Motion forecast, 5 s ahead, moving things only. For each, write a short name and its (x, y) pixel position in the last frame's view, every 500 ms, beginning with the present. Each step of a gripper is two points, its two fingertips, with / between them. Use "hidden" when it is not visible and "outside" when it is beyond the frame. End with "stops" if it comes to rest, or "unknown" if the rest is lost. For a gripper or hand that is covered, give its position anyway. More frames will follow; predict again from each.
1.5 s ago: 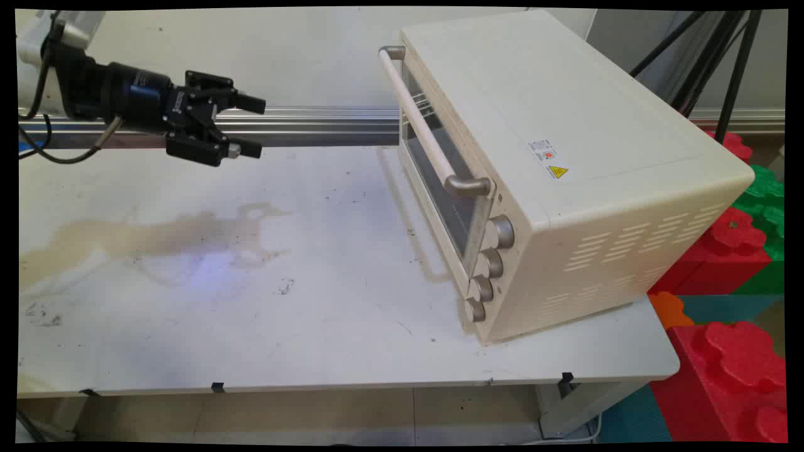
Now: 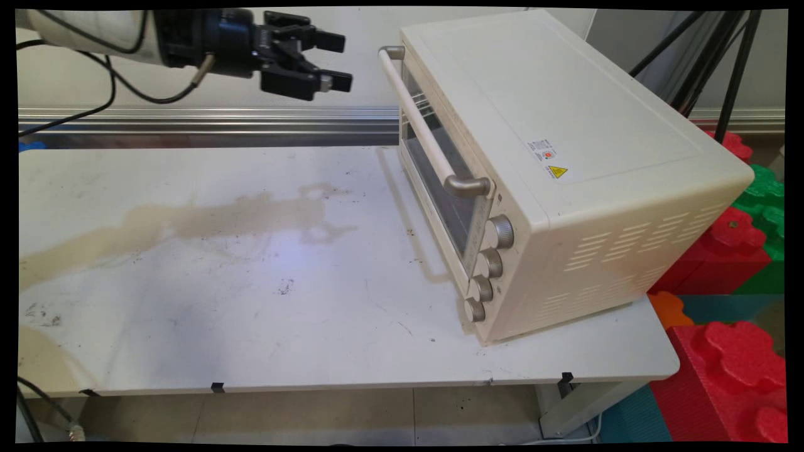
glass oven door with handle: (436, 163) (436, 163) (436, 163) (436, 163) (436, 163) (436, 163) (433, 164) (429, 165) (424, 167) (414, 172) (401, 179)
black robot gripper: (350, 83)/(344, 44) (385, 85)/(376, 47) (401, 83)/(394, 52) (412, 80)/(411, 68) (417, 90)/(417, 81) (422, 101)/(424, 93) (420, 108)/(423, 102) (412, 112)/(415, 106) (403, 116)/(407, 111) (385, 128)/(389, 123) (367, 144)/(370, 139)

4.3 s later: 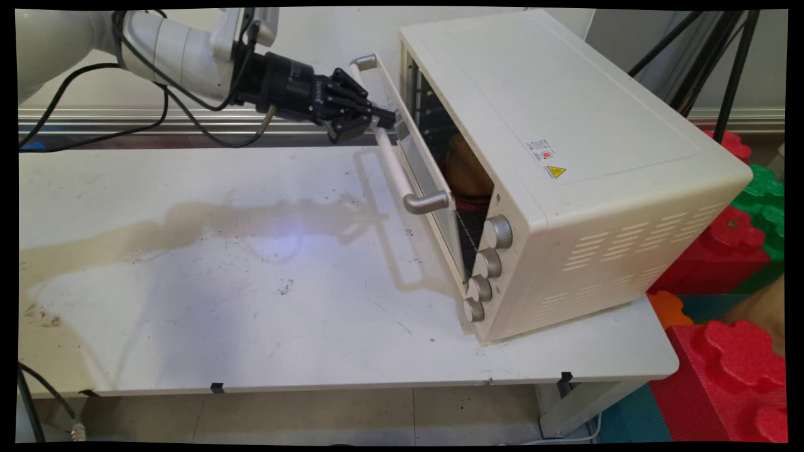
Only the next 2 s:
glass oven door with handle: (418, 169) (405, 176) (393, 183) (384, 191) (376, 200)
black robot gripper: (392, 123)/(396, 118) (372, 138)/(376, 133) (356, 156)/(359, 151) (340, 173)/(344, 167) (325, 190)/(328, 183)

